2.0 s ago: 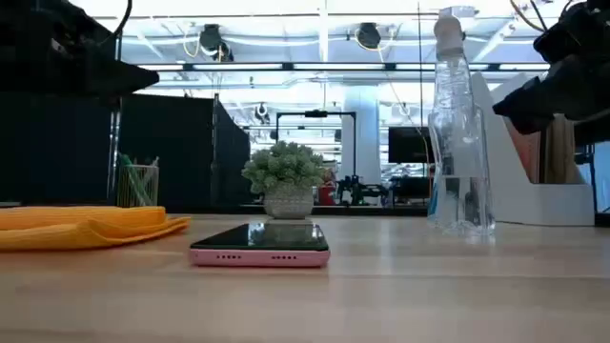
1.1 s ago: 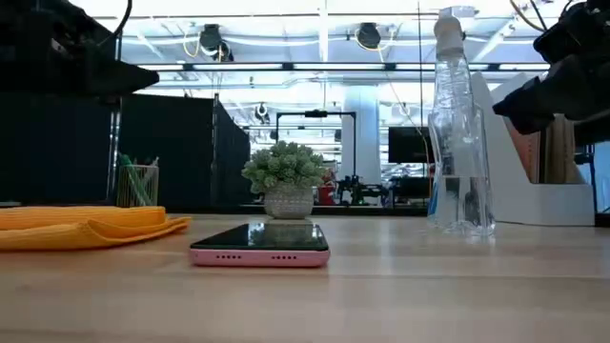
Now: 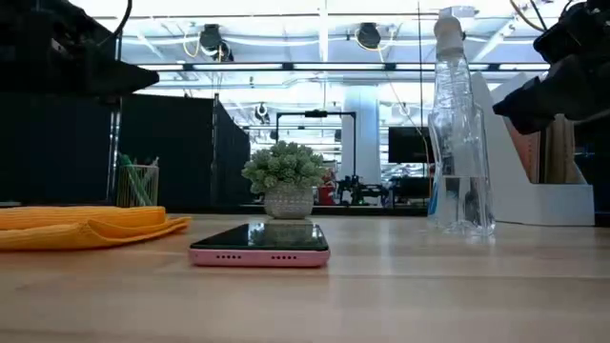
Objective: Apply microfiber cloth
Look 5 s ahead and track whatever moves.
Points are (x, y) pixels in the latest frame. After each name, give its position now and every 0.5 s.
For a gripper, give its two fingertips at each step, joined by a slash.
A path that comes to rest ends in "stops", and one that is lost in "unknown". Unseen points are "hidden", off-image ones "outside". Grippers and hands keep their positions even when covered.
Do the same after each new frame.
pink smartphone: (260, 245) (260, 245) (260, 245) (260, 245) (260, 245) (260, 245) (260, 245) (260, 245) (257, 245) (254, 245) (275, 233)
orange microfiber cloth: (76, 228) (76, 228) (76, 228) (76, 228) (76, 228) (76, 228) (76, 228) (79, 229) (93, 233) (98, 233) (103, 234)
clear glass cleaner spray bottle: (458, 139) (458, 139) (458, 139) (458, 139) (449, 139) stops
left gripper: (158, 78)/(155, 74) (158, 78)/(155, 74) (160, 77)/(157, 73) (161, 87)/(157, 83) (161, 90)/(157, 87) (152, 107)/(153, 100) (130, 145)/(144, 132) (153, 182)/(161, 169) (177, 222)/(182, 212) (194, 206)/(199, 196) (217, 219)/(223, 211)
right gripper: (493, 110)/(496, 106) (493, 110)/(496, 106) (489, 91)/(493, 86) (471, 2)/(475, 0) outside outside (383, 191)/(332, 152) (358, 224)/(302, 192) (335, 241)/(278, 211) (323, 248)/(267, 220) (313, 248)/(259, 219)

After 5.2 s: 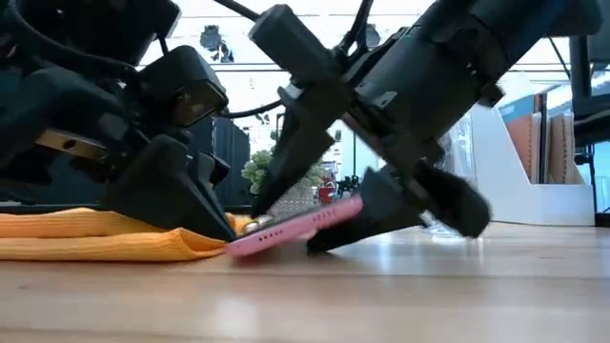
pink smartphone: (291, 226) (287, 180) (294, 127) hidden hidden hidden hidden hidden (323, 31) (340, 99) (357, 111)
clear glass cleaner spray bottle: (445, 139) (445, 139) (445, 139) (445, 139) (445, 139) (445, 139) (445, 139) (445, 139) (444, 139) (443, 139) (421, 139)
left gripper: (230, 243)/(235, 235) (218, 199)/(225, 190) (220, 84)/(224, 74) (257, 16)/(254, 5) outside outside outside outside outside (341, 107)/(338, 101) (355, 105)/(352, 100)
right gripper: (308, 248)/(254, 216) (285, 210)/(257, 191) (294, 154)/(281, 135) outside outside outside outside outside outside (470, 133)/(463, 125) (447, 126)/(441, 115)

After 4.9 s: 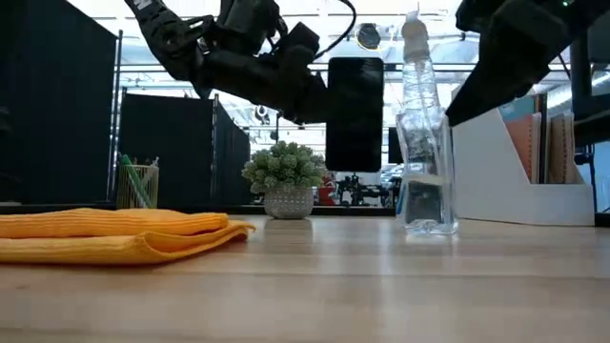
pink smartphone: (355, 114) (348, 95) (329, 74) (330, 72) (335, 80) (356, 78) (377, 77) (380, 75) (373, 75) (341, 77) (309, 79)
clear glass cleaner spray bottle: (424, 139) (417, 138) (415, 137) (415, 137) (415, 137) (409, 136) (403, 135) (400, 134) (399, 133) (406, 133) (414, 133)
left gripper: (352, 109)/(349, 103) (348, 90)/(346, 84) (332, 70)/(329, 64) (333, 69)/(330, 63) (336, 75)/(334, 70) (358, 74)/(357, 69) (379, 73)/(380, 69) (381, 71)/(384, 68) (373, 71)/(376, 68) (343, 75)/(343, 72) (313, 80)/(310, 76)
right gripper: (450, 126)/(445, 115) (441, 99)/(433, 82) (436, 53)/(425, 27) (436, 47)/(426, 19) (422, 50)/(400, 35) (402, 41)/(397, 37) (382, 31)/(393, 40) (377, 29)/(392, 40) (384, 32)/(398, 42) (421, 45)/(431, 50) (459, 58)/(465, 57)

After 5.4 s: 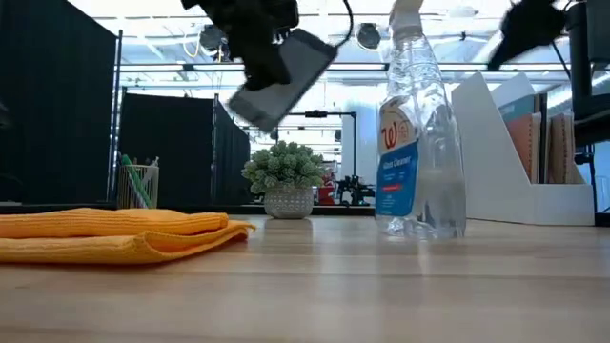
pink smartphone: (283, 80) (322, 125) (360, 170) (356, 189) (361, 201) (385, 212) (417, 242) stops
orange microfiber cloth: (108, 236) (116, 238) (124, 239) (127, 231) (127, 231) (132, 233) (141, 236) (141, 236) (143, 237) (211, 220) (297, 199)
clear glass cleaner spray bottle: (419, 132) (428, 132) (437, 131) (434, 132) (422, 132) stops
left gripper: (289, 83)/(284, 80) (329, 128)/(322, 125) (369, 173)/(359, 170) (359, 201)/(350, 193) (347, 189)/(340, 173) (288, 138)/(291, 87) (238, 135)/(257, 75) (195, 159)/(232, 109) (160, 231)/(201, 207) (219, 220)/(248, 205) (301, 189)/(315, 178)
right gripper: (489, 69)/(492, 64) (503, 84)/(502, 79) (517, 100)/(513, 94) (481, 156)/(481, 151) (431, 195)/(444, 200) (474, 223)/(482, 221) (530, 263)/(524, 250) outside (552, 249)/(539, 238) (521, 244)/(511, 234) (483, 239)/(474, 229)

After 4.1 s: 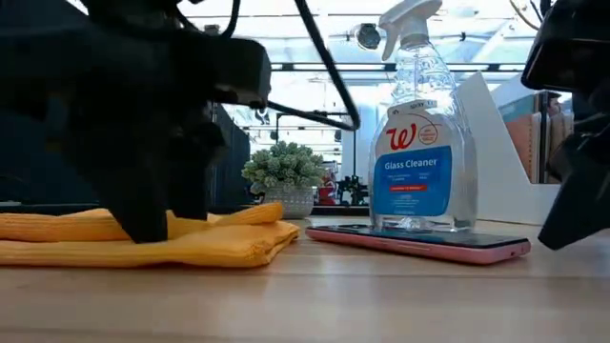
pink smartphone: (417, 243) (417, 243) (416, 243) (419, 245) (428, 251) (434, 254) (441, 254) (426, 252) (377, 245) (358, 242) (360, 243)
orange microfiber cloth: (143, 237) (228, 216) (314, 194) (335, 205) (324, 209) (338, 213) (368, 218) (368, 205) (323, 166) (308, 152) (300, 193)
left gripper: (152, 246)/(194, 227) (235, 214)/(262, 200) (318, 182)/(329, 173) (335, 204)/(341, 195) (323, 209)/(332, 200) (332, 214)/(341, 203) (357, 221)/(365, 209) (358, 199)/(366, 187) (324, 134)/(331, 125) (315, 117)/(323, 108) (304, 183)/(314, 173)
right gripper: (552, 249)/(539, 238) (514, 243)/(503, 233) (476, 238)/(467, 228) (462, 238)/(454, 227) (484, 241)/(472, 228) (500, 241)/(487, 229) (512, 242)/(499, 230) (502, 231)/(490, 220) (457, 204)/(451, 195) (408, 236)/(400, 225) (408, 239)/(400, 226)

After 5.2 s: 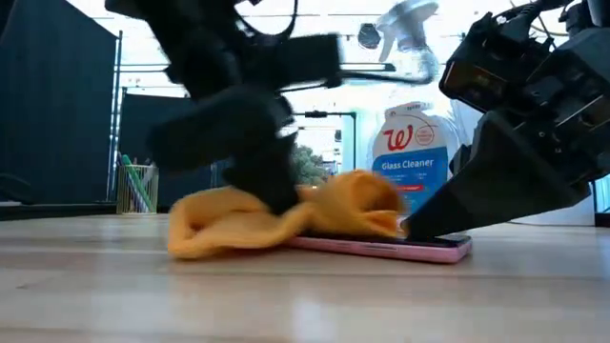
pink smartphone: (360, 243) (360, 243) (360, 243) (360, 243) (360, 243) (360, 243) (360, 243) (348, 243) (337, 244) stops
orange microfiber cloth: (286, 215) (328, 203) (343, 197) (352, 180) (364, 162) (289, 181) (286, 201) (288, 209) (280, 186) (299, 128) (326, 103)
left gripper: (289, 218)/(299, 208) (337, 217)/(345, 206) (351, 216)/(358, 206) (356, 176)/(364, 167) (369, 141)/(377, 132) (291, 167)/(298, 159) (292, 198)/(298, 191) (301, 212)/(307, 204) (295, 178)/(302, 170) (312, 96)/(320, 87) (330, 53)/(335, 45)
right gripper: (410, 239)/(401, 227) (399, 240)/(392, 229) (400, 240)/(393, 229) (410, 240)/(402, 228) (414, 240)/(406, 228) (427, 238)/(420, 226) (441, 251)/(431, 236) (462, 265)/(445, 248) (459, 221)/(441, 205) (416, 99)/(408, 86) (344, 59)/(339, 49)

